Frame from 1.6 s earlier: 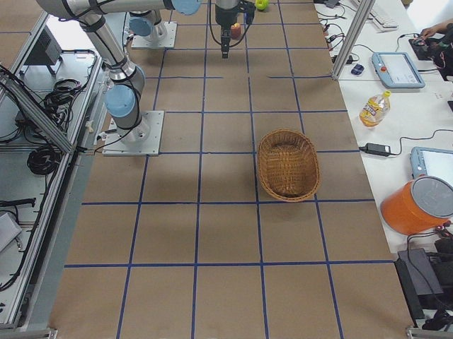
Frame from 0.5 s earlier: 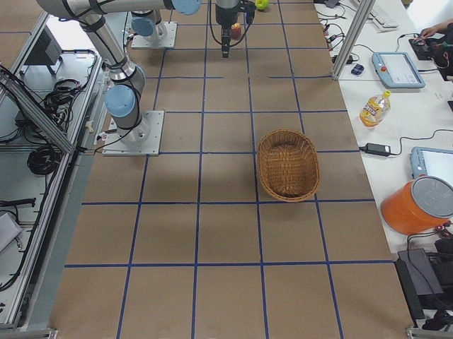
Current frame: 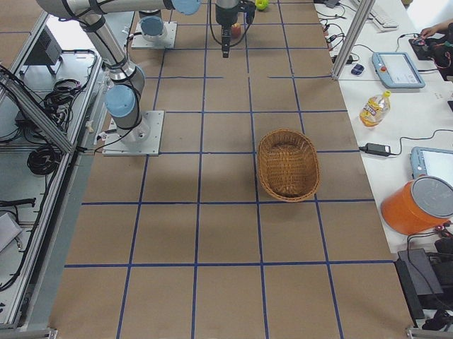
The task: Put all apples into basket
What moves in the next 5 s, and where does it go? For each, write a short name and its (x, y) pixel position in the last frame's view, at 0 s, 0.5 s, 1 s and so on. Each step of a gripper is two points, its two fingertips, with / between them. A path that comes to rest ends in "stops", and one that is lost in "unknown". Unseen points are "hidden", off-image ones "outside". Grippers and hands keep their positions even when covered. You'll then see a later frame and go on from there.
red-yellow apple: (236, 30) (236, 30) (236, 30) (236, 30) (236, 30) (236, 34) (238, 46) (241, 58) (239, 67) (238, 76) (238, 76)
robot's left gripper: (238, 5)/(235, 12) (237, 15)/(234, 22) (236, 22)/(235, 29) (234, 29)/(234, 36) (233, 32)/(233, 39) (236, 29)/(236, 35) (236, 42)/(235, 48) (239, 59)/(239, 66) (240, 69)/(239, 76) (239, 71)/(238, 79) (246, 55)/(245, 63)

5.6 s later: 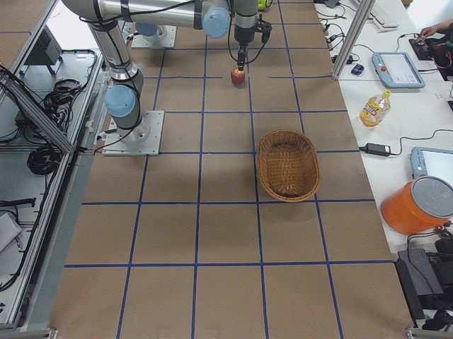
red-yellow apple: (238, 76) (238, 76) (238, 76) (238, 76) (238, 76) (244, 75) (250, 73) (258, 79) (270, 111) (282, 144) (283, 154)
dark red apple: hidden hidden hidden hidden (232, 8) (232, 8) (232, 8) (233, 7) (238, 4) (242, 1) (244, 11)
robot's left gripper: (248, 12)/(246, 21) outside/(239, 1) outside outside/(231, 4) (226, 3)/(232, 10) (228, 4)/(234, 11) (232, 3)/(238, 10) (233, 5)/(238, 12) (236, 2)/(239, 8) outside outside/(248, 6)
robot's right gripper: (243, 56)/(240, 70) (250, 59)/(247, 71) (248, 63)/(245, 74) (244, 65)/(242, 77) (241, 68)/(239, 80) (239, 68)/(237, 78) (243, 66)/(241, 76) (264, 68)/(261, 79) (281, 109)/(283, 122) (285, 140)/(287, 154) (285, 150)/(287, 164)

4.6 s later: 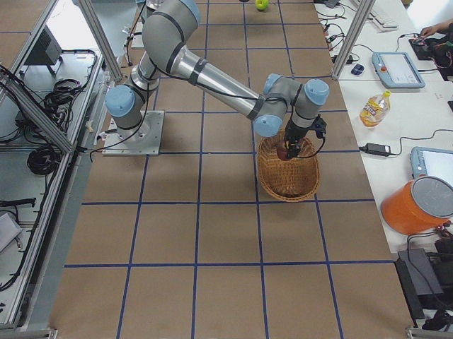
red-yellow apple: (285, 151) (282, 155) (280, 159) stops
dark red apple: (243, 0) (244, 14) (245, 28) (245, 42) (246, 55) (246, 68) (246, 73) stops
robot's left gripper: outside (248, 4)/(249, 11) (246, 23)/(246, 30) (245, 42)/(244, 49) (245, 62)/(244, 69) (246, 62)/(245, 71) (253, 38)/(253, 46) (258, 7)/(257, 15) outside outside outside/(261, 1)
robot's right gripper: (286, 144)/(288, 158) (285, 150)/(287, 164) (284, 145)/(286, 162) (281, 131)/(283, 149) (278, 107)/(277, 125) (277, 94)/(276, 111) (274, 78)/(274, 93) (265, 57)/(264, 70) (256, 59)/(255, 71) (250, 65)/(249, 77) (247, 66)/(246, 78)

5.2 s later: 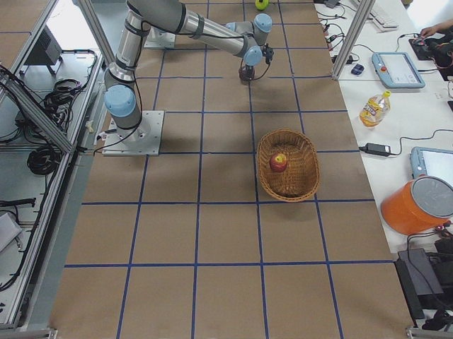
dark red apple: (246, 73) (250, 72) (267, 75) (279, 109) (284, 139) (284, 157) (283, 176) (282, 186) stops
green apple: (261, 4) (261, 3) (262, 0) (262, 11) (261, 27) (258, 45) (255, 63) (253, 72) stops
robot's left gripper: outside/(261, 2) (263, 2)/(261, 5) outside (262, 5)/(262, 8) (260, 34)/(261, 40) (255, 63)/(258, 70) (254, 65)/(256, 74) (258, 40)/(258, 50) (254, 9)/(252, 18) outside outside
robot's right gripper: (247, 66)/(246, 79) (249, 66)/(249, 77) (268, 67)/(266, 79) (284, 99)/(283, 113) (285, 143)/(286, 159) (284, 169)/(285, 186) (285, 170)/(285, 187) (287, 153)/(288, 172) (286, 100)/(285, 115) (275, 65)/(269, 78) (263, 60)/(258, 72)

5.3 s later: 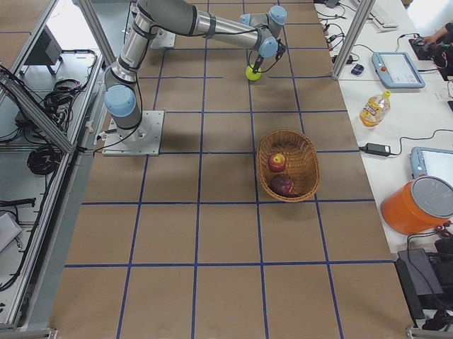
green apple: (253, 72) (253, 71) (262, 75) (272, 79) (280, 115) (281, 137) (278, 144) stops
robot's right gripper: (260, 61)/(254, 72) (255, 65)/(250, 75) (257, 66)/(253, 74) (273, 74)/(268, 83) (280, 109)/(277, 121) (281, 132)/(278, 144) (283, 131)/(279, 146) (278, 105)/(273, 120) (265, 64)/(258, 76) (241, 49)/(237, 61) (230, 51)/(228, 64)

